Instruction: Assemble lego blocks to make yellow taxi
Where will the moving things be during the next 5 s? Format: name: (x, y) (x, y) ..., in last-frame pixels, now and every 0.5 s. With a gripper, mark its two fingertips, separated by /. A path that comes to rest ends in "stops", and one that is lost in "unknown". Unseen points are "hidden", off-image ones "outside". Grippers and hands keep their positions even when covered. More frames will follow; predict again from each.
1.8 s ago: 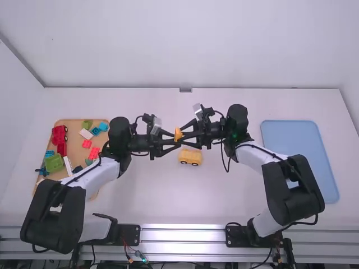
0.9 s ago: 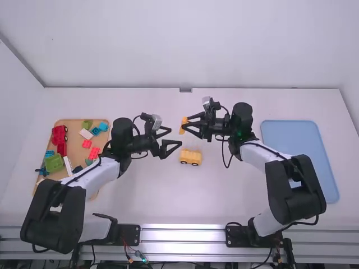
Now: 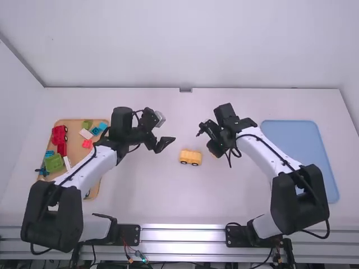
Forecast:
yellow lego roof piece: (214, 151) hidden hidden hidden hidden hidden (219, 160) (218, 160) (210, 157) (203, 154) (199, 153)
robot's left gripper: (162, 121)/(174, 138) (162, 120)/(173, 139) (164, 127)/(172, 149) (169, 132)/(172, 156) (172, 134)/(173, 158) (183, 144)/(180, 166) (186, 145)/(182, 167) (186, 145)/(182, 167) (191, 145)/(188, 167) (191, 148)/(189, 166) (191, 153)/(189, 165)
robot's right gripper: (210, 149)/(215, 145) (220, 158)/(223, 152) (214, 162)/(215, 156) (214, 167)/(218, 150) (211, 162)/(216, 142) (216, 163)/(221, 144) (218, 168)/(221, 152) (220, 164)/(220, 159) (216, 161)/(217, 155) (204, 157)/(205, 151) (200, 155)/(200, 150)

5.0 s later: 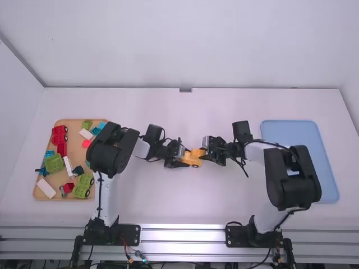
yellow lego roof piece: (199, 153) (192, 156) (191, 156) stops
robot's left gripper: (191, 153)/(189, 165) (183, 157)/(185, 169) (186, 154)/(187, 165) (186, 154)/(186, 165) (186, 154)/(186, 166) (186, 155)/(186, 167) (186, 155)/(186, 167) (185, 154)/(185, 166) (186, 155)/(187, 167) (185, 152)/(186, 172) (170, 136)/(178, 158)
robot's right gripper: (200, 155)/(200, 150) (194, 159)/(194, 154) (192, 159)/(192, 154) (190, 160)/(190, 154) (188, 159)/(188, 153) (189, 160)/(190, 155) (188, 161)/(188, 155) (187, 159)/(187, 154) (190, 159)/(190, 141) (199, 164)/(202, 144) (186, 169)/(187, 149)

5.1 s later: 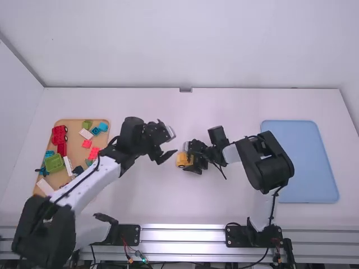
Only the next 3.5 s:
yellow lego roof piece: (188, 157) (190, 156) (251, 122) hidden hidden hidden hidden (293, 158)
yellow lego car base: (186, 161) (188, 159) (250, 124) (264, 136) (278, 147) (289, 157) hidden (289, 157)
robot's left gripper: (163, 128)/(175, 149) (129, 112)/(155, 122) (131, 105)/(157, 112) (134, 104)/(159, 111) (133, 105)/(158, 112) (111, 108)/(141, 115) (101, 129)/(122, 131) (107, 148)/(117, 149)
robot's right gripper: (183, 168)/(185, 149) (185, 164)/(187, 153) (248, 128)/(259, 122) (283, 147)/(296, 150) (277, 141)/(300, 147) (267, 111)/(295, 114) (256, 117)/(278, 118) (257, 142)/(267, 142)

